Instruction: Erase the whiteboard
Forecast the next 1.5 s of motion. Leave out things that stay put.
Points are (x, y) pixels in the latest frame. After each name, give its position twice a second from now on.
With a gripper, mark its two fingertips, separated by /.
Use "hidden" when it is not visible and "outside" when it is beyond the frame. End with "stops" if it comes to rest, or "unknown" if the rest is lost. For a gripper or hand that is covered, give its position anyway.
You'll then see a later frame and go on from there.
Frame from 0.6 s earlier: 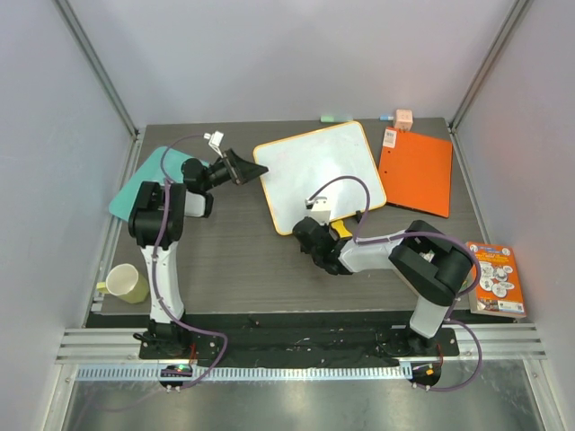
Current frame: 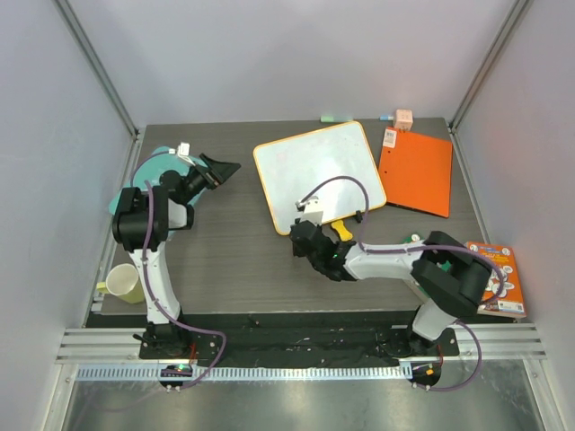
robot's left gripper: (230, 169)/(239, 164) (214, 171)/(230, 163) stops
robot's right gripper: (296, 236)/(296, 236) (321, 228)/(321, 228) (327, 239)/(327, 239) (309, 232)/(309, 232)

